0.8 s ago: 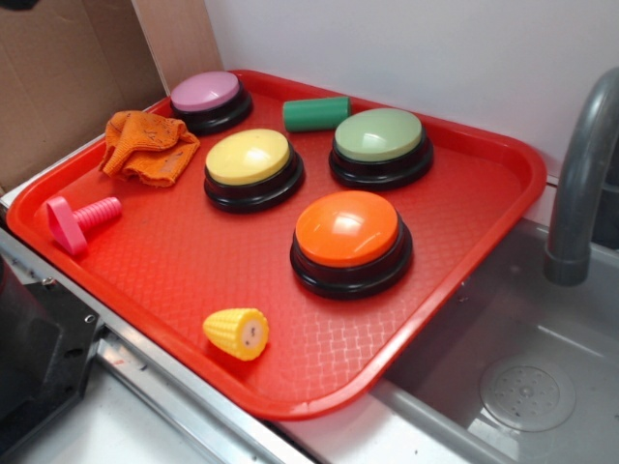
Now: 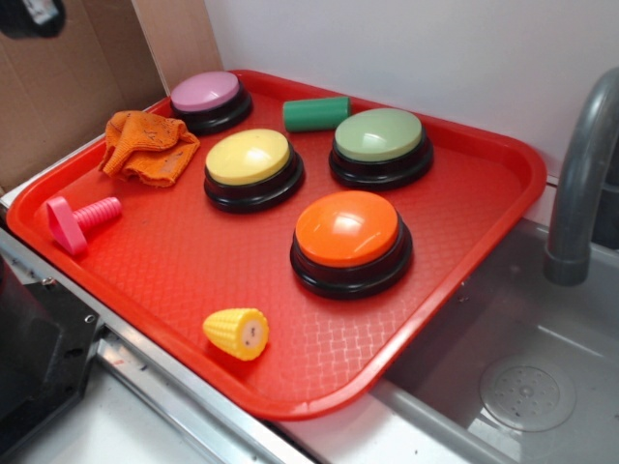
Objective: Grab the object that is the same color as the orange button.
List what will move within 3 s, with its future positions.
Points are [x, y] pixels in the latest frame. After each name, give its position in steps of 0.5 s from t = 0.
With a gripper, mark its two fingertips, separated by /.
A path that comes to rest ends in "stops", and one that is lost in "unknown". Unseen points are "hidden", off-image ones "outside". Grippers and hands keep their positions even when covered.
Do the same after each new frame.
orange cloth: [148, 147] [148, 147] [148, 147] [145, 151] [141, 157] [132, 134] [124, 109]
robot's right gripper: outside/[53, 33] [15, 92]/[88, 78] [66, 134]/[131, 113] [105, 163]/[162, 142] [115, 161]/[149, 151] [109, 138]/[133, 136] [115, 87]/[135, 90]

